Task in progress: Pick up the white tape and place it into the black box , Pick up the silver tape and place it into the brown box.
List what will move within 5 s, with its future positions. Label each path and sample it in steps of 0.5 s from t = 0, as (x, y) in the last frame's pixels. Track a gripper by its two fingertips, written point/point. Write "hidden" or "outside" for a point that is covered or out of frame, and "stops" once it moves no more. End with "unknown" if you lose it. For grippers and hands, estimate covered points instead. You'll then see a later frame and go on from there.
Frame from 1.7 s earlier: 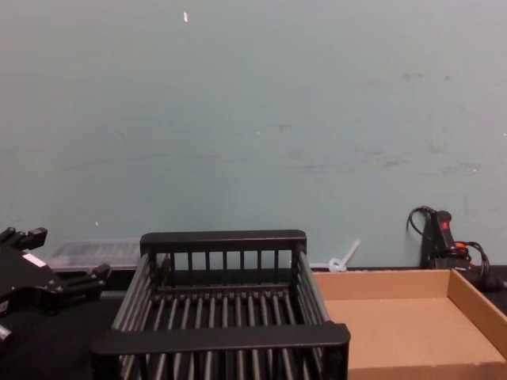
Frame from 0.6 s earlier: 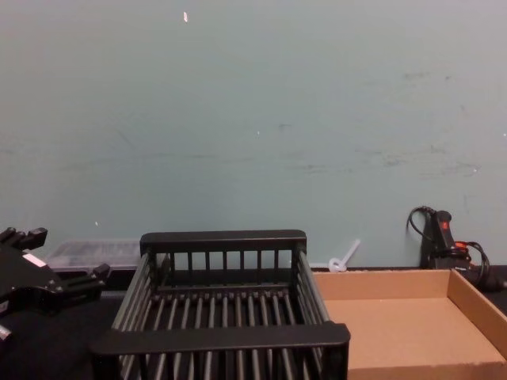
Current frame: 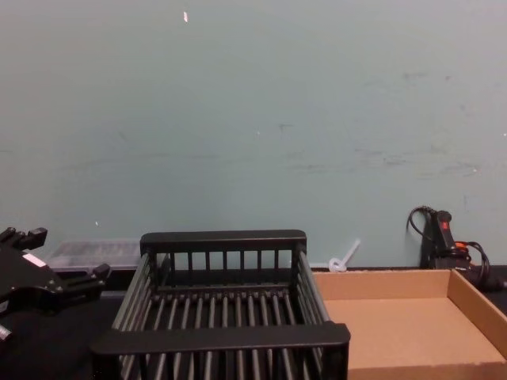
white tape roll: hidden hidden hidden hidden hidden hidden (505, 378) (491, 338) (461, 304) (417, 270) (369, 249)
robot's right gripper: outside outside outside outside outside outside outside (486, 366)/(490, 359) (441, 326)/(445, 321) (393, 286)/(397, 281) (346, 263)/(350, 259)

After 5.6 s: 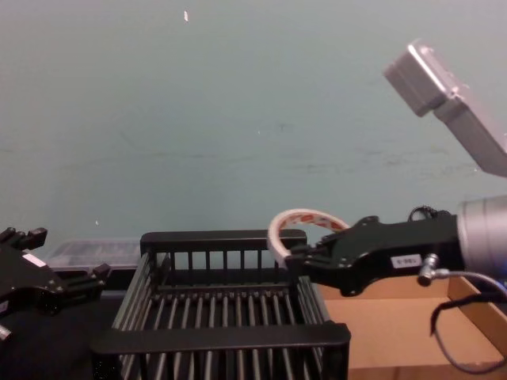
white tape roll: (311, 241) (276, 237) (269, 236) (251, 336) (247, 356) stops
robot's right gripper: (289, 257)/(293, 253) (254, 255)/(258, 250) (248, 252)/(252, 248) (242, 257)/(254, 244) (232, 268)/(261, 236) (240, 271)/(274, 232) (282, 258)/(316, 221) (354, 294)/(384, 250) outside/(421, 335) outside outside

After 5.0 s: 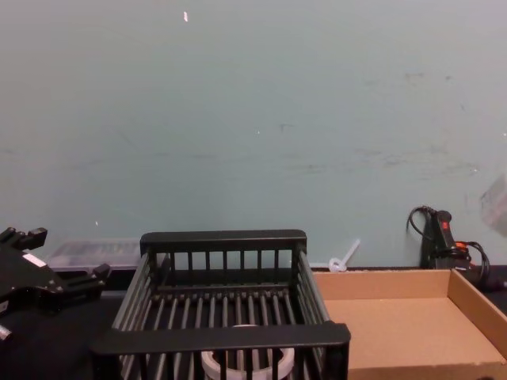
silver tape roll: hidden hidden hidden hidden hidden hidden hidden (409, 352) (414, 342) (424, 324) (431, 312)
robot's right gripper: outside outside outside outside outside outside outside (394, 377)/(398, 369) (419, 295)/(425, 289) (434, 286)/(440, 281) (434, 285)/(441, 281)

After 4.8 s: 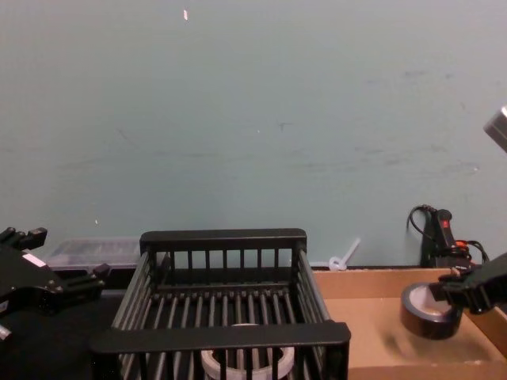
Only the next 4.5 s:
silver tape roll: (431, 311) (430, 315) (429, 341) stops
robot's right gripper: (435, 285)/(441, 280) (433, 286)/(440, 281) (421, 293)/(446, 276) (414, 297)/(454, 271) (419, 265)/(464, 241) (443, 253)/(500, 224) (447, 280)/(505, 249) stops

